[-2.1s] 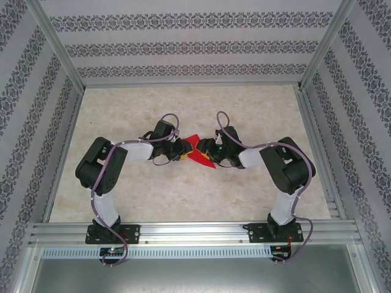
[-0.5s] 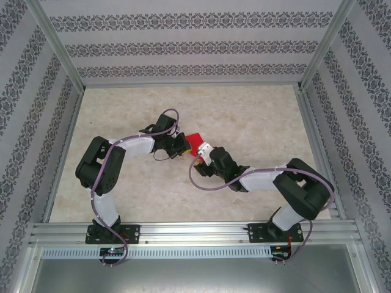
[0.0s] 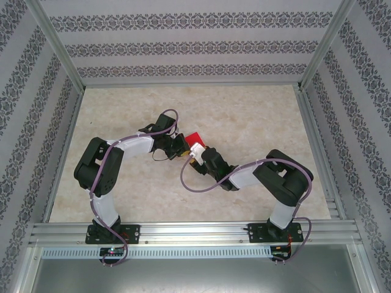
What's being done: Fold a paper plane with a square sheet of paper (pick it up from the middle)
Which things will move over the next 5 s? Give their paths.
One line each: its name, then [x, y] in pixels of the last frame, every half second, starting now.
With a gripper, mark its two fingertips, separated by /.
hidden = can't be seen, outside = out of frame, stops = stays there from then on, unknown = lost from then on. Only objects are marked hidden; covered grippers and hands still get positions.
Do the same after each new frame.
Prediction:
red folded paper: [197, 147] [197, 147] [197, 147] [197, 147] [198, 147] [197, 145] [196, 143] [190, 147] [182, 154] [180, 155] [181, 157]
robot's left gripper: [189, 152]/[189, 152] [187, 152]/[190, 149] [172, 139]/[181, 132] [168, 146]/[178, 139] [174, 147]/[184, 140] [175, 148]/[184, 142] [170, 144]/[181, 139] [166, 148]/[176, 142] [164, 150]/[174, 144] [163, 154]/[172, 149] [166, 157]/[170, 154]
robot's right gripper: [193, 160]/[201, 151] [195, 156]/[198, 152] [195, 155]/[196, 154] [198, 149]/[199, 149] [200, 152]/[201, 151] [202, 150]/[203, 149] [201, 145]/[202, 144] [195, 149]/[195, 148] [188, 156]/[190, 155] [184, 159]/[186, 158] [182, 158]/[186, 156]

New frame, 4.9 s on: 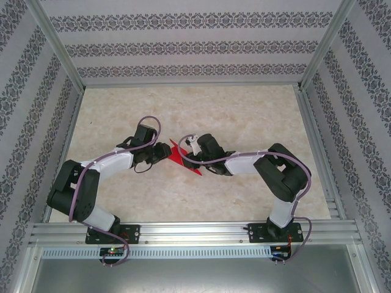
red folded paper: [181, 157] [180, 158] [178, 159] [177, 160] [177, 158] [177, 158] [175, 158] [178, 152] [184, 147] [185, 155] [184, 156]
robot's right gripper: [182, 160]/[186, 158] [183, 157]/[186, 155] [180, 159]/[180, 159] [175, 160]/[177, 160] [178, 160]/[186, 155] [180, 163]/[185, 158] [180, 160]/[181, 159] [183, 154]/[183, 154] [194, 149]/[195, 149] [186, 161]/[186, 161] [185, 163]/[186, 163]

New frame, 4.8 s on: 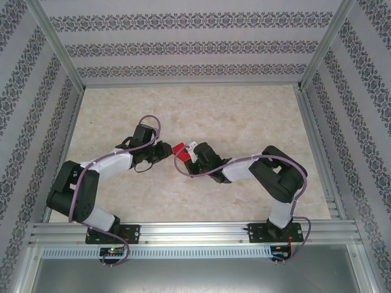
robot's left gripper: [168, 154]/[172, 152] [173, 157]/[176, 155] [175, 156]/[177, 154] [174, 153]/[176, 152] [175, 155]/[177, 154] [176, 157]/[178, 156] stops

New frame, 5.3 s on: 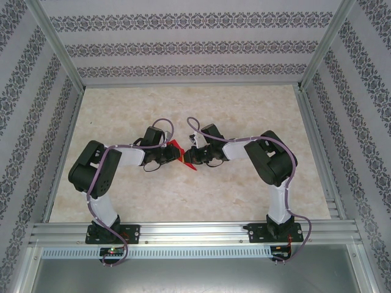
robot's right gripper: [183, 161]/[184, 162] [186, 164]/[188, 164] [188, 166]/[188, 166] [188, 166]/[188, 166] [188, 166]/[188, 166] [188, 165]/[188, 166] [190, 167]/[191, 167] [193, 163]/[195, 164] [187, 167]/[188, 167] [189, 167]/[190, 167] [191, 168]/[191, 168]

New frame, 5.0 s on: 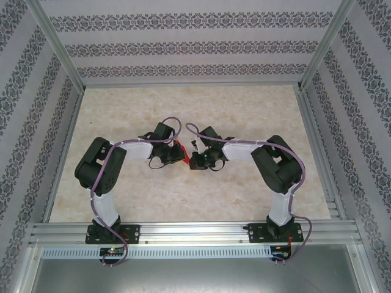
robot's left gripper: [182, 159]/[183, 159] [182, 159]/[183, 159] [182, 159]/[183, 159] [182, 159]/[183, 159] [182, 159]/[183, 159] [180, 156]/[183, 155] [175, 152]/[178, 152] [169, 149]/[172, 149] [160, 145]/[162, 144] [164, 141]/[166, 140] [181, 153]/[182, 152]

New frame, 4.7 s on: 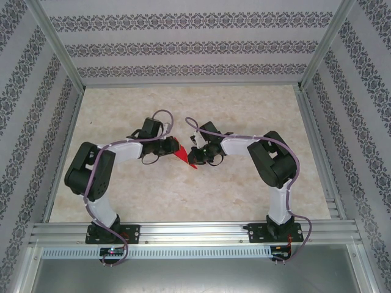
red folded paper: [180, 151] [179, 151] [177, 150] [176, 150] [175, 150] [175, 150] [175, 150] [177, 150] [187, 150] [198, 151] [206, 151]
robot's left gripper: [177, 149]/[179, 148] [180, 152]/[181, 152] [162, 145]/[163, 145] [147, 141]/[150, 140] [150, 143]/[158, 139] [165, 150]/[183, 148] [170, 150]/[186, 149] [170, 151]/[178, 150] [172, 149]/[172, 149] [190, 140]/[190, 140] [197, 148]/[197, 148]
robot's right gripper: [189, 164]/[189, 164] [189, 165]/[189, 165] [188, 164]/[188, 164] [185, 163]/[187, 163] [187, 145]/[197, 146] [212, 143]/[231, 146] [219, 141]/[237, 145] [219, 143]/[237, 147] [219, 143]/[237, 148] [223, 135]/[239, 140] [209, 150]/[216, 153]

